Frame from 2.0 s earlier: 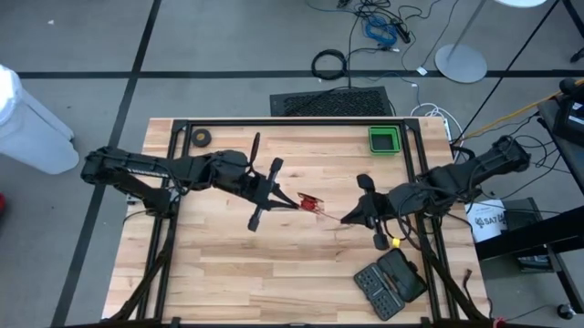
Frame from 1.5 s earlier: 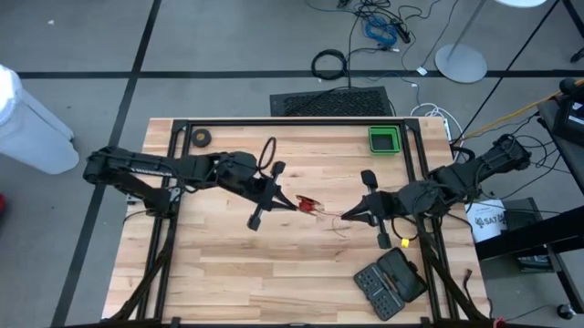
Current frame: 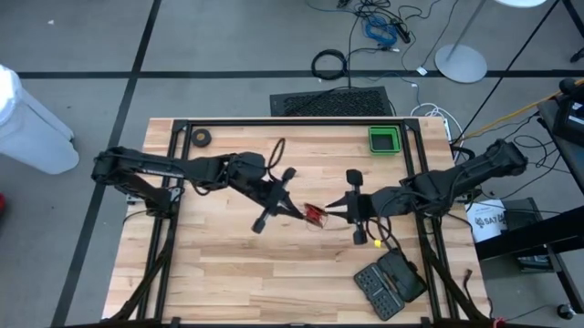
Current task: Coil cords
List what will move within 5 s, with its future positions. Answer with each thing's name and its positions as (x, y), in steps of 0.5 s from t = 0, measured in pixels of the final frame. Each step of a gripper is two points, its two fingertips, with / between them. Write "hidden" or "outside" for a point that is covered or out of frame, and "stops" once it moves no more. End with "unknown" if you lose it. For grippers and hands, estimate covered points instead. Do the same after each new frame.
red wire spool: (314, 215) (312, 201) (312, 199) (311, 199) (308, 202) (305, 203) (305, 200) (298, 200) (297, 204) (305, 225) (304, 241)
robot's left gripper: (303, 218)/(303, 218) (301, 207)/(301, 207) (303, 202)/(303, 203) (301, 203)/(301, 203) (298, 205)/(298, 205) (292, 208)/(292, 208) (295, 204)/(295, 205) (288, 202)/(288, 202) (286, 205)/(286, 205) (294, 225)/(294, 225) (293, 240)/(293, 240)
robot's right gripper: (326, 211)/(326, 208) (317, 213)/(316, 203) (308, 221)/(306, 210) (306, 216)/(305, 212) (311, 214)/(311, 214) (322, 208)/(322, 208) (330, 216)/(330, 216) (334, 221)/(334, 221) (334, 222)/(334, 222) (327, 218)/(327, 218) (326, 208)/(326, 208)

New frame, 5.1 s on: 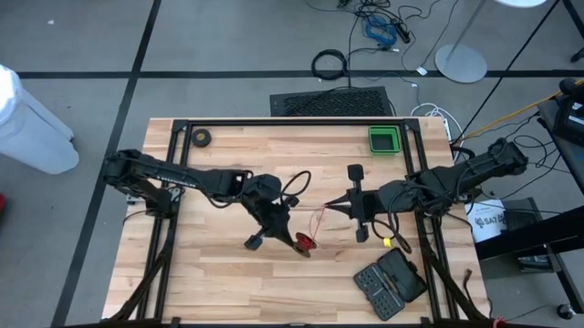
red wire spool: (304, 244) (306, 256) (308, 262) (311, 262) (314, 257) (319, 242) (313, 226) (311, 212) (310, 209) stops
robot's left gripper: (292, 244)/(292, 244) (293, 256)/(293, 256) (296, 261)/(295, 261) (299, 261)/(299, 261) (304, 257)/(304, 257) (309, 244)/(309, 244) (304, 229)/(304, 229) (301, 217)/(301, 217) (300, 209)/(300, 209) stops
robot's right gripper: (325, 206)/(325, 206) (311, 205)/(311, 205) (305, 220)/(305, 220) (304, 225)/(304, 225) (300, 230)/(300, 230) (303, 232)/(303, 232) (310, 230)/(310, 229) (331, 225)/(330, 220) (326, 200)/(326, 195) (326, 198)/(326, 193) (325, 205)/(325, 195)

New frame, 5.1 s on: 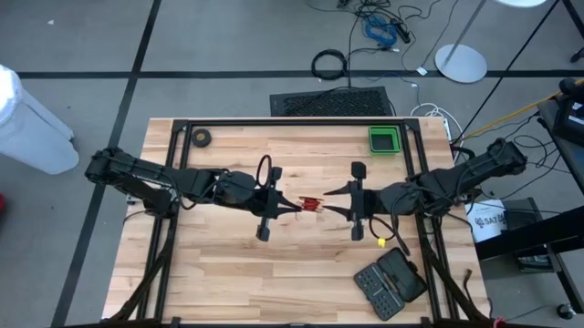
red wire spool: (310, 204) (310, 204) (310, 204) (310, 205) (310, 205) (310, 206) (310, 203) (309, 190) stops
robot's left gripper: (301, 208)/(301, 208) (301, 208)/(301, 209) (301, 208)/(301, 209) (301, 208)/(301, 209) (301, 209)/(301, 209) (301, 209)/(301, 209) (296, 197)/(295, 208) (278, 198)/(278, 212) (287, 216)/(289, 227) (311, 226)/(316, 237) (292, 213)/(299, 222)
robot's right gripper: (324, 205)/(324, 195) (318, 209)/(318, 199) (318, 204)/(318, 200) (318, 200)/(318, 198) (318, 202)/(318, 201) (318, 202)/(318, 201) (319, 198)/(319, 198) (317, 183)/(317, 183) (316, 184)/(316, 184) (317, 186)/(317, 186) (321, 185)/(321, 185)

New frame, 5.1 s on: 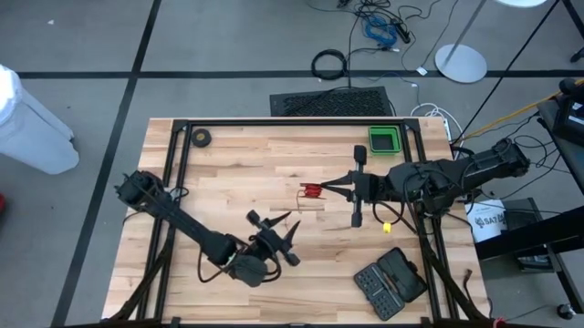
robot's left gripper: (292, 211)/(300, 220) (295, 209)/(303, 218) (299, 205)/(307, 214) (308, 207)/(315, 216) (317, 216)/(322, 227) (315, 221)/(320, 232) (313, 223)/(318, 233) (310, 225)/(316, 236) (307, 222)/(313, 232) stops

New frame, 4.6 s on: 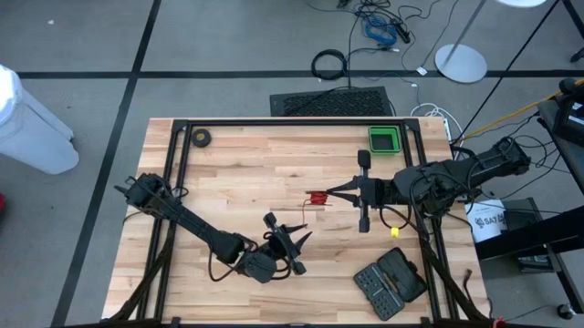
red wire spool: (318, 198) (318, 198) (318, 198) (312, 189) (305, 180) (301, 176) (301, 175) (301, 177) (301, 178) (299, 181) (299, 185)
robot's left gripper: (307, 225)/(312, 232) (308, 227)/(310, 231) (306, 221)/(306, 221) (313, 207)/(313, 207) (318, 198)/(318, 198) (323, 202)/(323, 202) (325, 203)/(325, 203) (330, 212)/(330, 213) (321, 207)/(321, 207) (321, 212)/(321, 212) (328, 220)/(329, 220)
robot's right gripper: (327, 191)/(327, 191) (327, 191)/(327, 191) (327, 192)/(327, 192) (323, 188)/(323, 188) (314, 175)/(314, 175) (312, 173)/(312, 173) (311, 172)/(311, 172) (311, 173)/(311, 173) (311, 175)/(311, 175) (308, 179)/(308, 179) (309, 182)/(309, 182)

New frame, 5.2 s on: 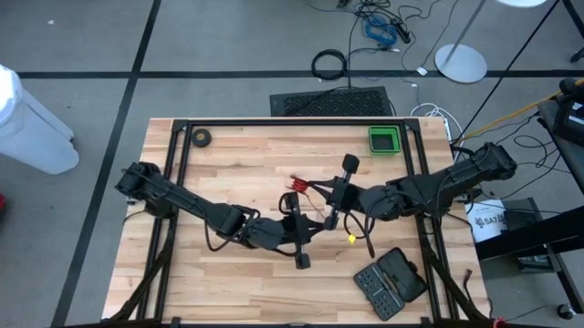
red wire spool: (299, 186) (300, 192) (301, 195) (305, 203) (306, 210) (306, 216) (308, 218) (309, 218) (313, 219) (317, 219) (327, 215)
robot's left gripper: (329, 224)/(329, 225) (326, 218)/(326, 219) (309, 210)/(309, 210) (284, 209)/(284, 209) (278, 210)/(278, 210) (285, 215)/(285, 215) (287, 226)/(287, 226) (285, 221)/(288, 229) (286, 224)/(289, 232) (281, 220)/(285, 227) (293, 227)/(297, 235)
robot's right gripper: (309, 184)/(309, 184) (309, 187)/(309, 187) (309, 190)/(309, 190) (314, 193)/(314, 193) (314, 204)/(314, 204) (313, 211)/(313, 211) (313, 211)/(313, 211) (313, 211)/(313, 211) (314, 211)/(314, 211) (317, 211)/(317, 211) (332, 207)/(332, 207)

